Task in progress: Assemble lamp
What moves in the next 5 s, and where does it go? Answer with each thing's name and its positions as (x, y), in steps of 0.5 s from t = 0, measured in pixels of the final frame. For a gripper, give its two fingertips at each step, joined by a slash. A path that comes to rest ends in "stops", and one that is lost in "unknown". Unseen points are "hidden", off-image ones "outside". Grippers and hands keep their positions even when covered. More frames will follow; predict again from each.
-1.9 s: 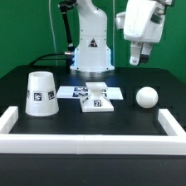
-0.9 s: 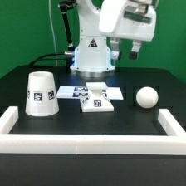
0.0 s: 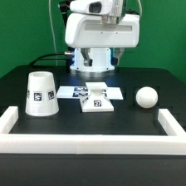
white lamp base: (97, 99) (97, 99) (97, 99) (97, 99) (97, 99) (97, 99) (97, 99) (95, 99) (98, 102) (107, 110) (129, 120)
gripper: (90, 65)/(112, 64) (89, 70)/(111, 68) (85, 77)/(110, 73) (83, 78)/(108, 75) (82, 83)/(107, 80) (82, 89)/(107, 86) (82, 91)/(107, 88) (85, 91)/(104, 89) (87, 93)/(106, 90) (97, 102)/(118, 99) (119, 111)/(143, 109)

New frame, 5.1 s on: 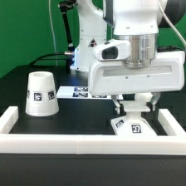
white lamp base: (134, 122) (150, 126) stops
gripper: (123, 112)/(147, 110) (139, 117)/(165, 115) (140, 117)/(165, 116) (130, 107)/(162, 106) (126, 88)/(155, 87) (128, 89)/(155, 89) (134, 92)/(161, 92) (134, 90)/(160, 90) (132, 90)/(158, 90) (132, 90)/(159, 91) (132, 95)/(157, 97)

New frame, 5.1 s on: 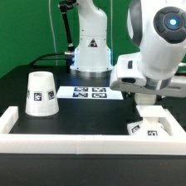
white lamp bulb: (146, 97) (146, 97) (146, 97) (144, 97) (143, 95) (137, 83) (137, 81) (138, 75) (140, 71) (144, 71) (148, 72)
gripper: (132, 96)/(158, 98) (133, 97)/(158, 99) (132, 98)/(157, 100) (133, 98)/(154, 100) (132, 98)/(153, 99) (124, 84)/(147, 82) (125, 88)/(148, 86) (128, 70)/(153, 68) (125, 74)/(151, 72) (130, 63)/(156, 63) (137, 65)/(162, 66)

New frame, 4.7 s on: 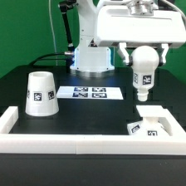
white lamp bulb: (144, 71) (151, 72) (153, 75) (155, 79) (158, 81) (158, 80) (157, 82) (156, 85) (155, 87) (154, 87) (153, 87)
gripper: (129, 65)/(155, 66) (139, 66)/(163, 67) (139, 64)/(164, 66) (142, 72)/(167, 73) (145, 73)/(170, 74) (146, 72)/(171, 74) (144, 73)/(168, 75) (143, 78)/(167, 79) (143, 80)/(167, 82) (142, 80)/(165, 82) (139, 81)/(167, 82)

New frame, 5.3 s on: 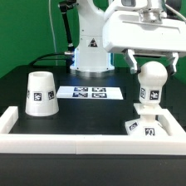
gripper: (139, 72)/(168, 74) (140, 72)/(168, 74) (135, 82)/(163, 81) (139, 84)/(167, 81) (139, 84)/(162, 82) (139, 84)/(166, 82) (140, 83)/(168, 83) (142, 82)/(168, 83) (149, 81)/(164, 84) (149, 82)/(162, 86) (145, 83)/(172, 85)

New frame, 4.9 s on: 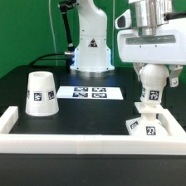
white lamp bulb: (153, 88) (155, 88) (157, 88) (157, 88) (156, 88) (154, 88) (153, 88) (153, 88) (154, 87) (152, 86) (151, 87)
gripper: (146, 82)/(170, 85) (143, 84)/(175, 84) (142, 83)/(175, 81) (146, 81)/(173, 78) (151, 81)/(166, 78) (156, 84)/(160, 79) (159, 83)/(158, 80) (155, 83)/(161, 80) (148, 82)/(168, 80) (141, 81)/(167, 81) (135, 80)/(163, 82)

